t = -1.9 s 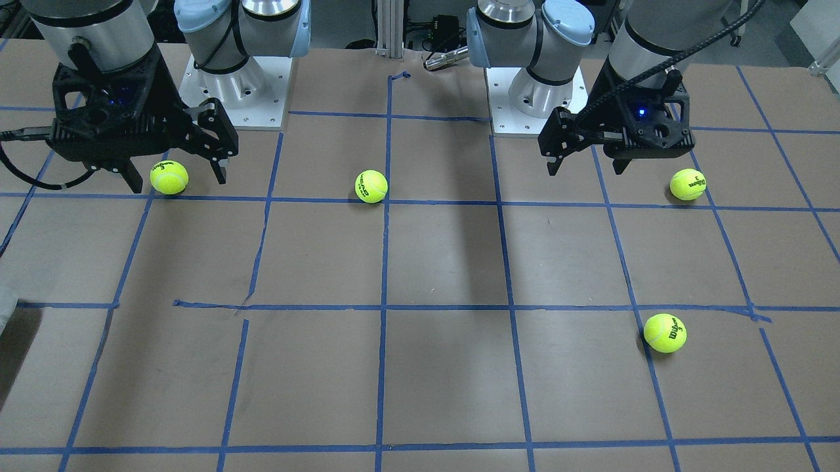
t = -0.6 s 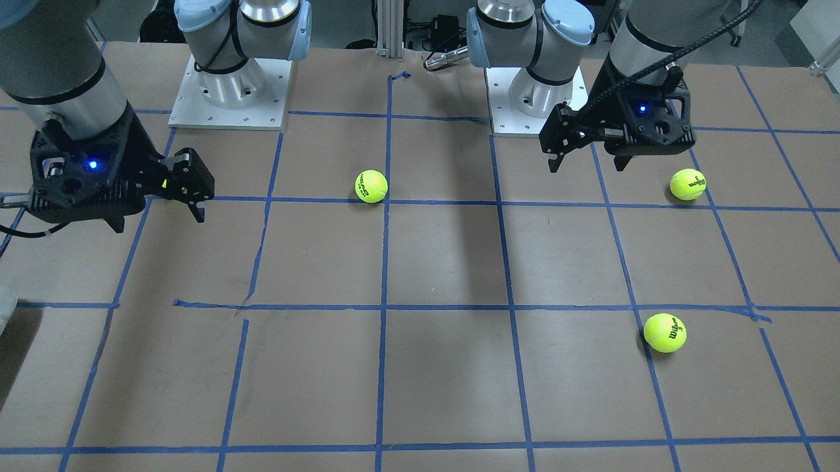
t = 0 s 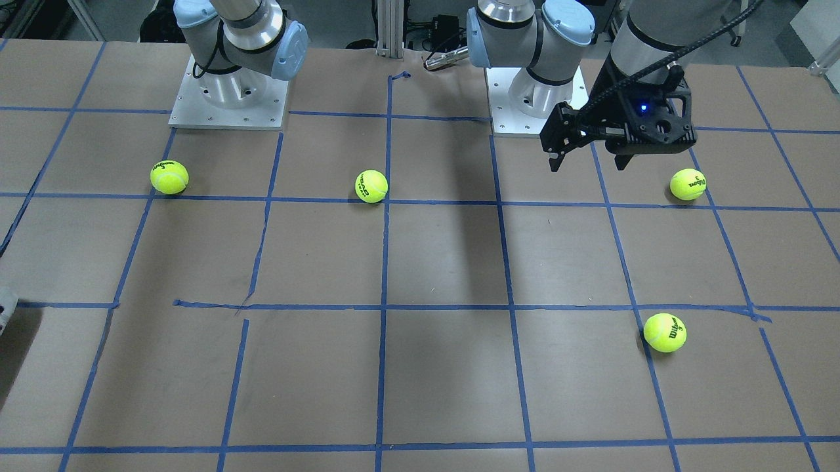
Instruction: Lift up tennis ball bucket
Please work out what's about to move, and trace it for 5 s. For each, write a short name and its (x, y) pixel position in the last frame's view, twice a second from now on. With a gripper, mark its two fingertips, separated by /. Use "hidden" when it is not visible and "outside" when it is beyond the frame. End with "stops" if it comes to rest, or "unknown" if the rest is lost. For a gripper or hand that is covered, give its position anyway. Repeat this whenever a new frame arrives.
clear tennis ball can with white label: (3, 309) (3, 309) hidden hidden hidden hidden hidden hidden hidden hidden (63, 323)
robot's right gripper: outside outside outside outside outside outside outside outside outside outside (109, 364)/(52, 397)

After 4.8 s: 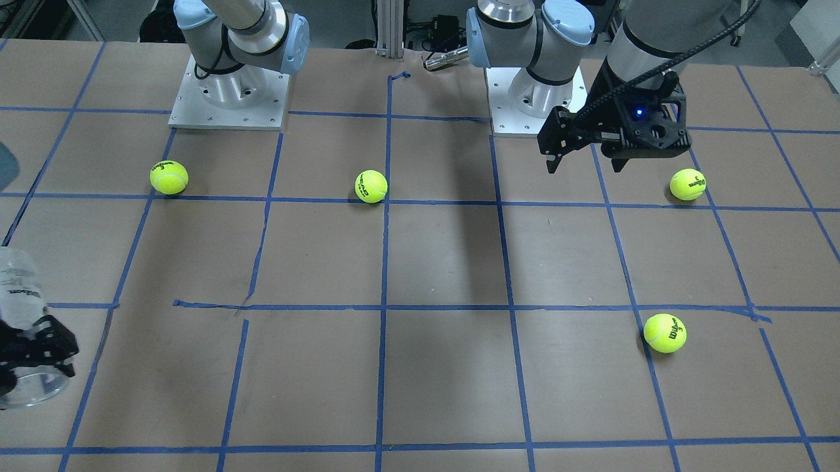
clear tennis ball can with white label: (21, 328) (148, 313) (272, 299) (335, 306) (379, 309) (391, 311) (399, 315) (401, 311) stops
robot's left gripper: (612, 168)/(552, 170) (612, 168)/(552, 170) (612, 168)/(552, 170) (612, 168)/(552, 170) (612, 168)/(552, 170) (627, 170)/(568, 173) (639, 179)/(582, 182) (632, 186)/(576, 188) (611, 210)/(558, 209) (583, 240)/(531, 237) (543, 271)/(497, 264)
robot's right gripper: (63, 376)/(2, 405) (214, 342)/(169, 380) (345, 307)/(326, 349) (410, 292)/(408, 331) (440, 295)/(440, 332) (446, 296)/(446, 333) (454, 290)/(452, 336) (424, 290)/(411, 342) (319, 221)/(270, 271) (228, 138)/(147, 161) (218, 155)/(141, 159)

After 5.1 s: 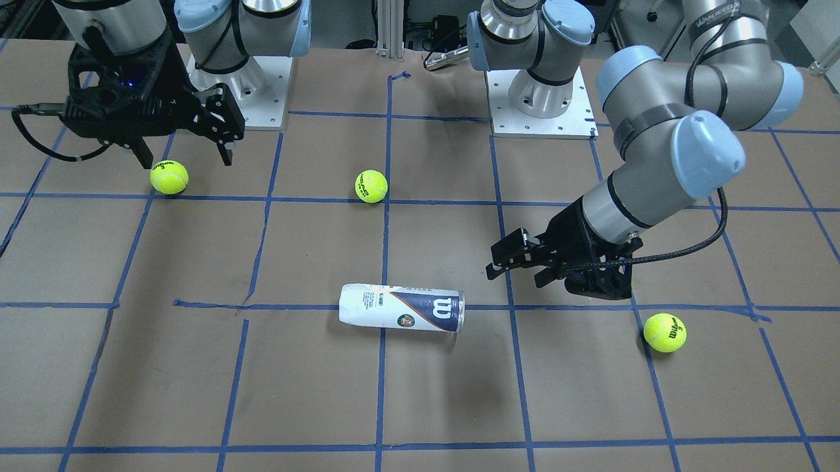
clear tennis ball can with white label: (402, 308) (402, 308) (402, 308) (410, 309) (446, 314) (482, 319) (489, 328) (487, 339) (485, 350) stops
robot's left gripper: (534, 281)/(489, 274) (482, 302)/(442, 293) (461, 308)/(422, 300) (448, 311)/(423, 306) (442, 309)/(434, 308) (479, 299)/(477, 299) (507, 312)/(506, 312) (483, 336)/(482, 336) (466, 341)/(465, 341) (474, 334)/(436, 335) (499, 284)/(434, 284)
robot's right gripper: (223, 161)/(149, 164) (224, 174)/(153, 174) stops

